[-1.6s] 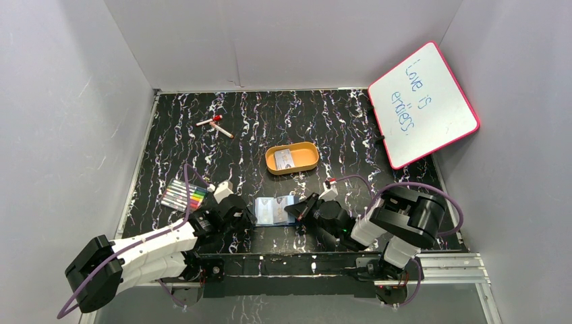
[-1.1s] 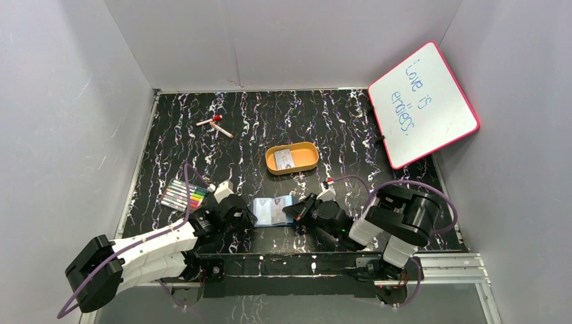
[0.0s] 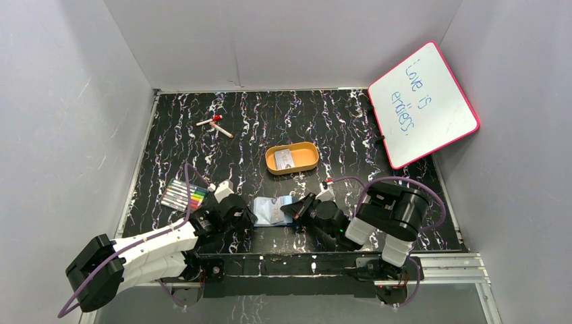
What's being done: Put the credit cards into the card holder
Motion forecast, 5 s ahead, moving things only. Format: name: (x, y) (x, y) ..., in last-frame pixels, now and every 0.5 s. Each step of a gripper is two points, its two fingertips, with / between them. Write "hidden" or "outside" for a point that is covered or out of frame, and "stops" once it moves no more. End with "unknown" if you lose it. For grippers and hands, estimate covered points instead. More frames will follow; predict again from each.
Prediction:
silver credit card: (278, 210) (277, 210) (276, 210) (274, 211) (270, 212) (266, 212) (265, 213) (265, 213) (265, 213) (274, 213) hidden
robot's left gripper: (250, 220)/(256, 217) (250, 220)/(256, 217) (251, 220)/(256, 217) (251, 220)/(256, 217) (251, 220)/(257, 218) (251, 221)/(257, 218) (246, 220)/(254, 216) (238, 213)/(251, 207) (235, 214)/(248, 209) (239, 214)/(251, 209) (250, 220)/(258, 217)
robot's right gripper: (282, 206)/(282, 206) (283, 206)/(283, 206) (283, 206)/(283, 206) (278, 207)/(278, 207) (271, 210)/(274, 211) (266, 210)/(272, 211) (271, 201)/(287, 201) (296, 215)/(311, 213) (304, 210)/(308, 210) (308, 198)/(308, 198) (289, 202)/(289, 202)

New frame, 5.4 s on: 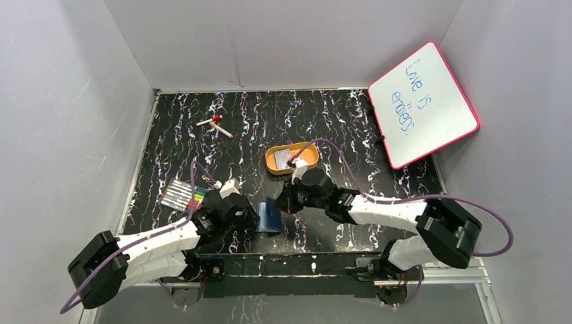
blue card holder: (269, 217) (272, 221) (272, 225) (269, 228) (269, 227) (271, 225) (273, 224) (275, 223) (269, 223) (265, 221) (264, 220)
robot's left gripper: (254, 219)/(259, 218) (244, 219)/(250, 216) (237, 212)/(248, 207) (240, 207)/(252, 201) (254, 218)/(259, 215) (255, 219)/(257, 218) (255, 219)/(257, 218) (253, 219)/(255, 218) (249, 219)/(252, 218) (238, 204)/(248, 200) (254, 216)/(258, 214)
robot's right gripper: (273, 205)/(273, 205) (263, 213)/(268, 211) (253, 222)/(265, 216) (249, 230)/(260, 220) (251, 231)/(261, 219) (261, 231)/(273, 219) (286, 222)/(299, 218) (281, 223)/(292, 221) (266, 222)/(277, 217) (263, 220)/(275, 215) (262, 219)/(275, 214)

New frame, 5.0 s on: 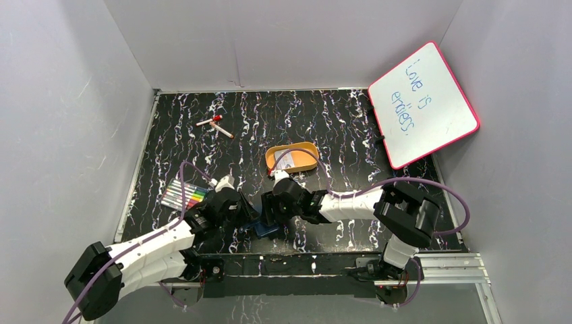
blue card holder: (264, 220) (265, 218) (265, 217) (265, 217) (265, 215) (267, 200) (275, 153) (281, 133) (288, 115) (284, 116) (282, 118)
robot's left gripper: (255, 216)/(259, 214) (255, 217)/(259, 215) (256, 216)/(259, 215) (257, 216)/(260, 214) (257, 216)/(260, 214) (244, 200)/(256, 194) (225, 156)/(243, 141) (247, 135)/(267, 118) (247, 124)/(264, 108) (266, 135)/(282, 124) (277, 128)/(283, 123)
robot's right gripper: (262, 219)/(275, 214) (267, 224)/(281, 220) (269, 223)/(279, 223) (268, 221)/(275, 223) (270, 222)/(272, 222) (274, 208)/(277, 207) (290, 161)/(293, 158) (300, 125)/(302, 122) (297, 122)/(298, 121) (294, 124)/(295, 122) (292, 125)/(293, 123)

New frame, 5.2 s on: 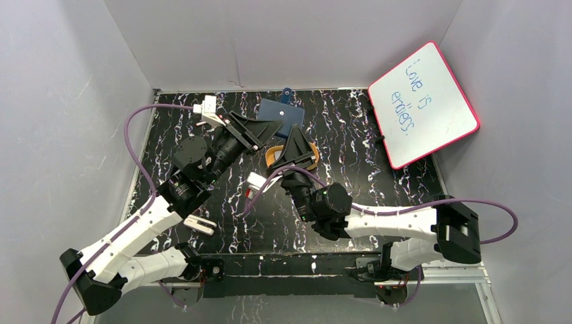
blue card holder: (281, 118) (277, 119) (254, 147) (253, 188) (267, 205) (265, 209) stops
robot's left gripper: (277, 124)/(282, 120) (275, 122)/(277, 121) (239, 142)/(243, 142) (255, 193)/(257, 197) (263, 206)/(264, 209) (263, 209)/(263, 213) (261, 209)/(262, 214) stops
robot's right gripper: (291, 126)/(292, 124) (284, 135)/(290, 127) (280, 181)/(297, 154) (293, 192)/(304, 169) (295, 200)/(302, 184) (291, 197)/(294, 189) (289, 195)/(290, 192) stops

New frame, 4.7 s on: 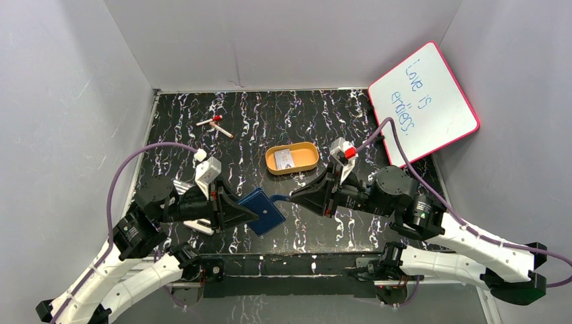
blue card holder: (261, 211) (261, 211) (261, 209) (265, 196) (265, 190) stops
robot's left gripper: (259, 211)/(259, 215) (259, 211)/(259, 215) (259, 211)/(259, 215) (261, 192)/(264, 194) (261, 187)/(265, 188) stops
robot's right gripper: (289, 197)/(290, 194) (288, 198)/(288, 197) (288, 197)/(288, 197) (282, 185)/(282, 185) (278, 181)/(278, 181) (273, 180)/(273, 180) (271, 180)/(271, 180) (270, 181)/(270, 181) stops

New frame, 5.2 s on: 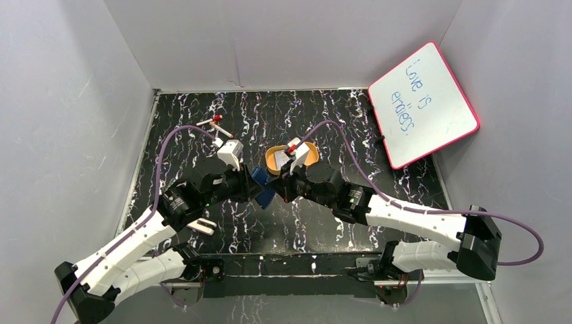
blue card holder: (264, 187) (264, 187) (263, 187) (262, 187) (262, 188) (263, 193) (262, 200) (262, 209) (266, 207) (270, 199) (273, 193)
robot's left gripper: (260, 188)/(264, 188) (260, 187)/(264, 188) (261, 188)/(265, 188) (261, 188)/(264, 188) (260, 189)/(263, 189) (262, 195)/(265, 196) (259, 202)/(261, 204) (260, 210)/(260, 214) (262, 213)/(261, 218) (258, 201)/(259, 219) (256, 193)/(260, 204)
robot's right gripper: (268, 184)/(268, 184) (266, 183)/(266, 183) (265, 183)/(265, 183) (263, 184)/(263, 184) (263, 185)/(263, 185) (264, 195)/(278, 183) (288, 210)/(296, 185) (280, 228)/(283, 205) (274, 224)/(273, 207) (271, 218)/(271, 216) (277, 201)/(277, 198)

